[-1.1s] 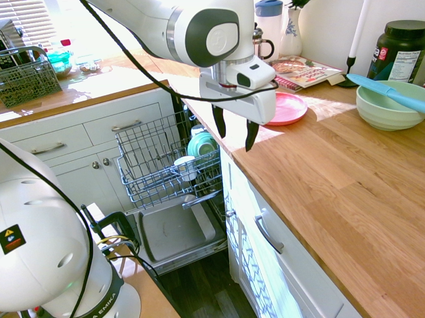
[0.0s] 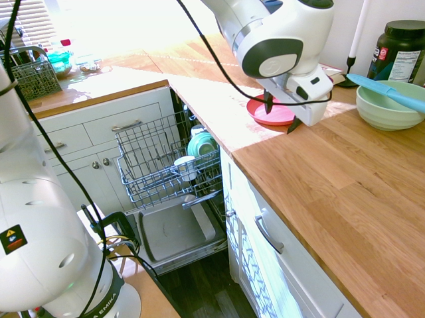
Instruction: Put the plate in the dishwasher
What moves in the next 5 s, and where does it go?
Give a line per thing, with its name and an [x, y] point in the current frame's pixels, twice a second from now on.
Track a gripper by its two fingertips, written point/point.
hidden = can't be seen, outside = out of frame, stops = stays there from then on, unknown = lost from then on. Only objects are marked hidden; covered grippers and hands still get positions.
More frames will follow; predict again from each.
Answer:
pink plate: [277, 109] [277, 109] [277, 109] [277, 109] [270, 109] [262, 99] [186, 58] [181, 89] [177, 120] [176, 137] [172, 142]
robot gripper: [268, 114]/[288, 134] [275, 113]/[292, 132] [282, 113]/[296, 131] [284, 119]/[292, 129] [284, 119]/[286, 123] [282, 101]/[283, 105] [203, 41]/[205, 42] [189, 71]/[191, 71] [175, 100]/[177, 99] [168, 118]/[171, 117] [156, 122]/[161, 118]

